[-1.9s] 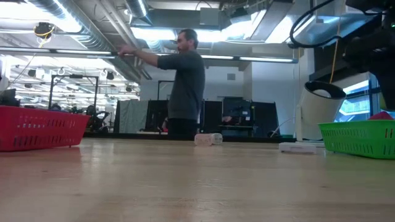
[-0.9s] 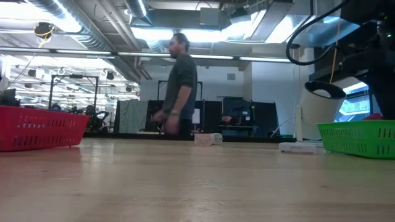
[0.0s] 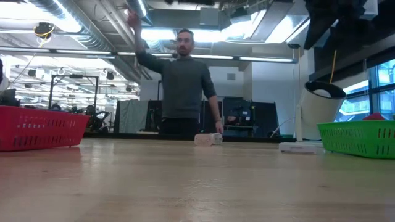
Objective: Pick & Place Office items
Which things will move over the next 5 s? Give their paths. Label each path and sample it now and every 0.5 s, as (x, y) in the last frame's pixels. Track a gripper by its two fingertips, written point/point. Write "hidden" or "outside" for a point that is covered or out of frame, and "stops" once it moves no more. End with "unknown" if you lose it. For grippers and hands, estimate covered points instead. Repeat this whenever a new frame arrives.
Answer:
small pink container: (204, 139) (204, 139) (204, 139) (204, 139) (204, 138) (202, 108) (200, 72) (201, 38) (202, 21) (205, 10) (214, 12)
robot's left gripper: (214, 2)/outside (206, 54)/(214, 49) (202, 105)/(204, 107) (200, 132)/(200, 136) (202, 136)/(202, 139) (205, 132)/(205, 134) (210, 83)/(213, 83) (198, 36)/(203, 35) (200, 15)/(205, 15) (200, 13)/(206, 13) (208, 11)/(213, 10)
robot's right gripper: (306, 50)/(320, 58) (292, 54)/(305, 60) (274, 52)/(287, 59) (267, 59)/(281, 67) (264, 67)/(278, 74) (264, 67)/(278, 74) (265, 68)/(278, 75) (251, 59)/(263, 68) (232, 33)/(240, 49) (225, 16)/(232, 35) outside/(221, 21)

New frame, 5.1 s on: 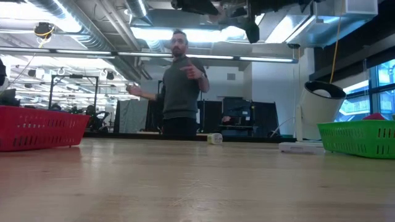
small pink container: (217, 13) (225, 11) (224, 12) (236, 35) (274, 46) (312, 58) (334, 72) (346, 82) (354, 88) (363, 94) (366, 100)
robot's left gripper: (211, 14)/(216, 13) (217, 12)/(223, 11) (219, 9)/(224, 9) (218, 9)/(226, 6) (206, 16)/(217, 16) (201, 22)/(212, 23) (200, 23)/(211, 23) (199, 26)/(210, 27) (198, 28)/(210, 28) (197, 32)/(208, 32) (196, 32)/(207, 33)
robot's right gripper: (215, 1)/(218, 22) (212, 7)/(215, 25) (213, 9)/(214, 19) (224, 32)/(227, 41) (263, 49)/(267, 55) (304, 57)/(309, 62) (327, 82)/(334, 86) (349, 95)/(357, 98) (353, 97)/(362, 100) (357, 103)/(366, 106) (363, 109)/(373, 110)

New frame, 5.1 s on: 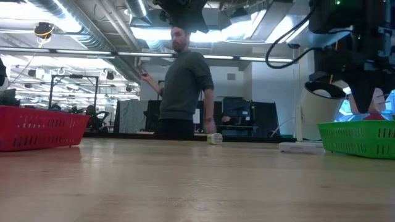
small pink container: (367, 102) (372, 108) (376, 115) (378, 119) stops
robot's left gripper: (196, 32)/(207, 33) (196, 32)/(207, 33) (196, 32)/(207, 33) (196, 32)/(207, 33) (196, 32)/(207, 33) (201, 39)/(211, 34) (199, 64)/(209, 59) (184, 76)/(191, 74) (131, 80)/(132, 81) (126, 67)/(126, 69) (127, 68)/(127, 70)
robot's right gripper: (364, 112)/(374, 112) (371, 119)/(380, 117) (365, 118)/(382, 115) (330, 95)/(345, 96) (324, 93)/(339, 95) (309, 83)/(324, 88) (289, 65)/(301, 70) (255, 71)/(269, 77) (209, 101)/(224, 110) (203, 125)/(219, 130) (208, 141)/(221, 143)

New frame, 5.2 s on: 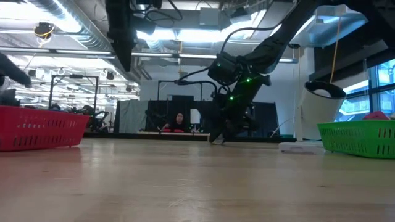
small yellow and white container: (216, 139) (220, 107) (260, 54) (310, 69) (345, 86) (354, 104) (364, 122) hidden hidden hidden hidden
robot's left gripper: (126, 69)/(127, 71) (131, 69)/(134, 72) (150, 64)/(158, 66) (159, 61)/(171, 59) (159, 61)/(172, 58) (159, 61)/(172, 58) (159, 61)/(172, 58) (159, 61)/(172, 58) (160, 61)/(172, 58) (164, 62)/(176, 55) (167, 58)/(179, 49)
robot's right gripper: (211, 142)/(219, 143) (215, 109)/(222, 112) (253, 55)/(259, 60) (318, 65)/(326, 67) (359, 101)/(369, 100) (360, 116)/(371, 115) (362, 122)/(374, 120) (359, 124)/(376, 119) (306, 87)/(322, 88) (283, 104)/(294, 106) (291, 140)/(294, 138)

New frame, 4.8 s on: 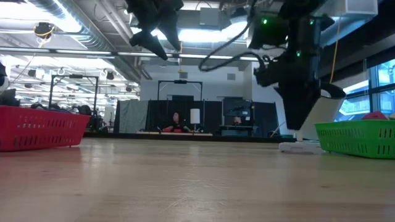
flat white box: (301, 148) (300, 148) (288, 135) (258, 104) (216, 20) hidden hidden hidden hidden (200, 2) (158, 37)
robot's left gripper: (166, 60)/(178, 52) (168, 57)/(180, 48) (168, 57)/(180, 48) (168, 57)/(180, 48) (167, 58)/(179, 49) (186, 22)/(197, 20) outside outside outside outside (178, 40)/(181, 38)
robot's right gripper: (290, 128)/(296, 129) (284, 151)/(286, 148) (286, 155)/(288, 153) (247, 107)/(251, 109) (210, 17)/(215, 23) outside outside outside outside outside (242, 12)/(250, 28)

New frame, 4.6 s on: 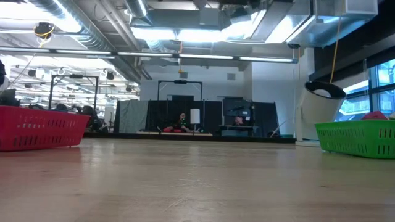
flat white box: (200, 2) (148, 46) (42, 76) (32, 103) (26, 121) stops
robot's left gripper: outside (157, 49)/(159, 47) (41, 73)/(43, 73) (18, 105)/(23, 105) (5, 99)/(19, 100) (66, 41)/(72, 23) (95, 25)/(95, 3) outside outside outside outside
robot's right gripper: outside/(218, 1) (245, 17)/(254, 32) (246, 19)/(254, 33) (246, 19)/(253, 32) (246, 18)/(253, 32) (259, 34)/(269, 38) (255, 17)/(259, 30) (253, 18)/(258, 30) (257, 13)/(262, 25) outside outside/(278, 0)

